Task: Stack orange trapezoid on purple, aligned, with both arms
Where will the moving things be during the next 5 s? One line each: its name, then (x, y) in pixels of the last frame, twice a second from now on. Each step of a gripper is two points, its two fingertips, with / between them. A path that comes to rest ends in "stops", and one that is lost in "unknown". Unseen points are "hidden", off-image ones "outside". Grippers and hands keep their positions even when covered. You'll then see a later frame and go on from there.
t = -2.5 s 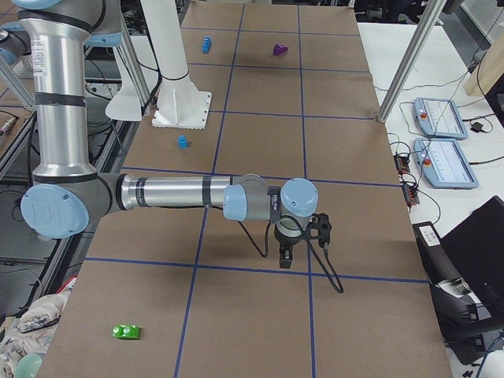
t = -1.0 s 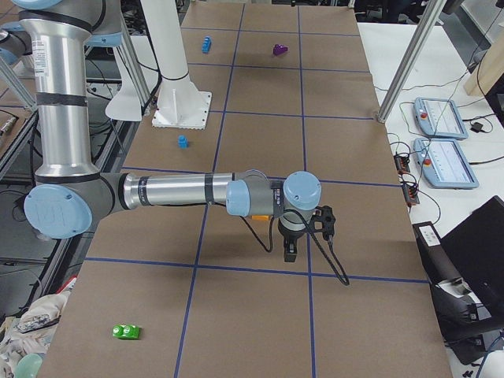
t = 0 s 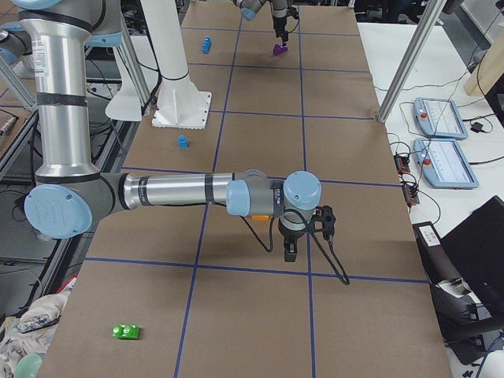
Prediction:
purple trapezoid block: (280, 50) (280, 50) (280, 50) (282, 53) (285, 58) (289, 77) (293, 97) (293, 106) (292, 109) stops
robot's left gripper: (278, 38)/(284, 46) (275, 43)/(281, 52) (274, 48)/(279, 55) (277, 52)/(279, 55) (280, 60)/(281, 63) (282, 77)/(281, 81) (289, 98)/(286, 102) (289, 109)/(287, 113) (288, 111)/(285, 115) (290, 104)/(285, 115) (302, 78)/(299, 88)
robot's right gripper: (287, 228)/(288, 256) (287, 228)/(288, 256) (288, 227)/(288, 255) (288, 227)/(289, 254) (286, 228)/(287, 255) (290, 225)/(289, 252) (295, 220)/(294, 247) (296, 218)/(294, 245) (296, 215)/(294, 242) (297, 213)/(295, 240) (294, 188)/(292, 212)

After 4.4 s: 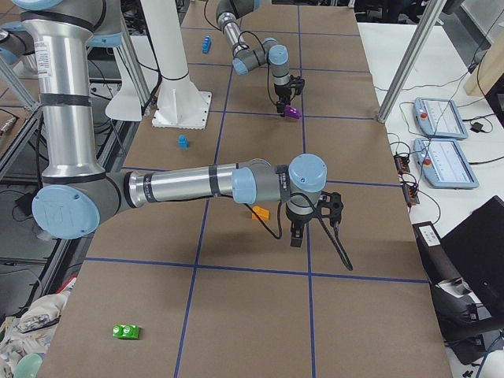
orange trapezoid block: (260, 213) (260, 213) (260, 213) (260, 213) (260, 213) (260, 212) (273, 181) (285, 149) (290, 126) (290, 110) (290, 100)
robot's left gripper: (288, 107)/(284, 117) (300, 84)/(297, 95) (305, 56)/(301, 67) (303, 47)/(299, 58) (303, 47)/(299, 58) (303, 47)/(298, 58) (302, 47)/(298, 58) (302, 40)/(297, 50) (306, 19)/(300, 29) (307, 9)/(300, 18) (306, 8)/(299, 18)
robot's right gripper: (297, 214)/(295, 241) (296, 194)/(294, 219) (278, 185)/(276, 207) (264, 196)/(263, 216) (260, 203)/(258, 222) (260, 207)/(259, 219) (264, 197)/(263, 204) (285, 149)/(284, 155) (291, 115)/(290, 120) (290, 98)/(288, 102) (290, 98)/(288, 103)

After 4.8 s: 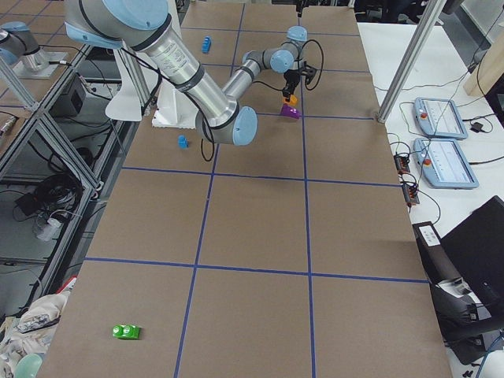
robot's left gripper: (306, 8)/(299, 18) (306, 8)/(299, 18) (306, 8)/(299, 18) (305, 8)/(299, 18) (305, 9)/(298, 18) (305, 9)/(298, 18) (305, 9)/(298, 18) (305, 8)/(299, 17) outside/(298, 5) outside outside
robot's right gripper: (290, 97)/(287, 101) (291, 100)/(288, 104) (291, 101)/(289, 105) (289, 102)/(287, 106) (290, 103)/(287, 108) (290, 105)/(287, 109) (291, 103)/(288, 110) (298, 93)/(292, 105) (299, 117)/(296, 131) (302, 172)/(305, 192) (294, 211)/(298, 235)

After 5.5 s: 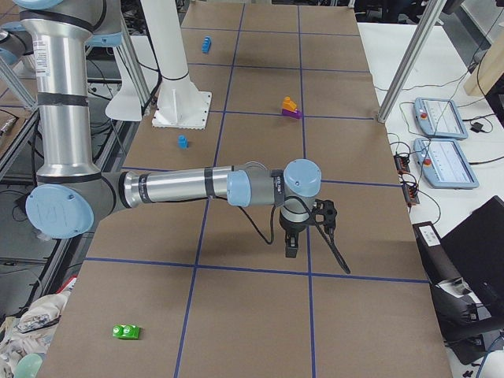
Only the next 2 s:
robot's right gripper: (290, 226)/(290, 253) (286, 228)/(284, 256) (281, 234)/(278, 262) stops

